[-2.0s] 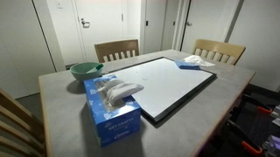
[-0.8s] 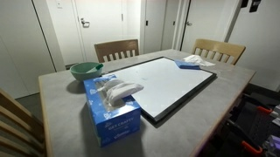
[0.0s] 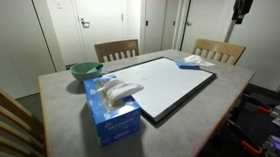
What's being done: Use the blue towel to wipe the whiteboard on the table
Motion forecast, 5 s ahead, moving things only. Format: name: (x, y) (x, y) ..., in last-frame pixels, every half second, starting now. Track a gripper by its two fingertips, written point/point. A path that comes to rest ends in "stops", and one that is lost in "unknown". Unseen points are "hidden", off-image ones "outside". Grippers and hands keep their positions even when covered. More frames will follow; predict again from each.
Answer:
gripper: (234, 20)/(238, 24) (220, 31)/(222, 34) (203, 45)/(206, 48) (201, 49)/(203, 51) (195, 59)/(197, 62) (187, 58)/(187, 62) (189, 64)/(189, 68) (189, 65)/(188, 67) (190, 64)/(190, 65) (191, 59)/(191, 60) (189, 60)/(189, 60)

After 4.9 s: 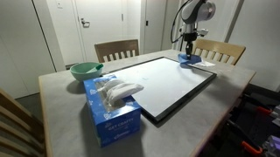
blue towel: (189, 59) (179, 66) (173, 68) (173, 69) (160, 72) (151, 75) (145, 77) (146, 73) (143, 74) (146, 72) (146, 72)
gripper: (189, 59)/(189, 60) (178, 67)/(177, 67) (174, 69)/(173, 70) (174, 70)/(173, 70) (160, 73)/(159, 74) (151, 77)/(150, 77) (144, 78)/(144, 79) (147, 75)/(146, 75) (143, 76)/(143, 77) (145, 75)/(145, 76) (146, 74)/(146, 75)

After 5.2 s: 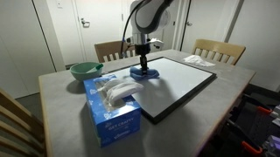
blue towel: (144, 73) (142, 73) (143, 71) (145, 68) (146, 67) (141, 70) (137, 73) (141, 77) (145, 81) (146, 79) (147, 77)
gripper: (144, 75)/(144, 76) (142, 74)/(142, 75) (138, 73)/(138, 73) (144, 69)/(144, 70) (146, 69)/(146, 69) (133, 73)/(133, 73) (136, 74)/(136, 75) (141, 81)/(141, 81) (147, 84)/(147, 84) (147, 81)/(147, 81) (150, 79)/(150, 79)

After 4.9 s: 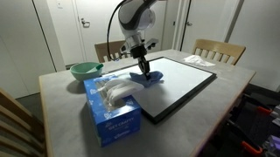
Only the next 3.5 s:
blue towel: (147, 78) (154, 68) (162, 64) (165, 62) (169, 60) (174, 60) stops
gripper: (149, 80)/(149, 80) (154, 70)/(154, 70) (163, 65)/(163, 65) (166, 63)/(166, 64) (169, 62)/(169, 62) (175, 61)/(174, 61) (176, 61)/(174, 61) (180, 52)/(177, 53)

